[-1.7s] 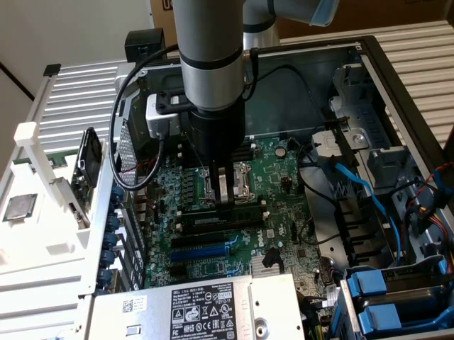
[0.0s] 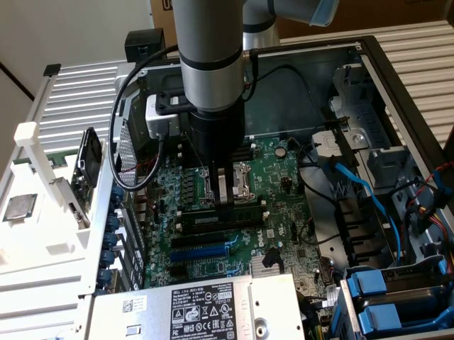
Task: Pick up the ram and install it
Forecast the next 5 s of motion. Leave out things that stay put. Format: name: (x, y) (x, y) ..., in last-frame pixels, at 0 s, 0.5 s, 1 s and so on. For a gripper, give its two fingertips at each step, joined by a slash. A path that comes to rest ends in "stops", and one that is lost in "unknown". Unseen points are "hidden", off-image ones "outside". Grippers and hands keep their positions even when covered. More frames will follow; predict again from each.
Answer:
black robot gripper: (224, 220)/(224, 216) (224, 218)/(224, 214) (224, 217)/(223, 211) (224, 216)/(223, 208) (224, 215)/(223, 206) (224, 214)/(223, 206) (224, 213)/(223, 206) (224, 212)/(223, 206) stops

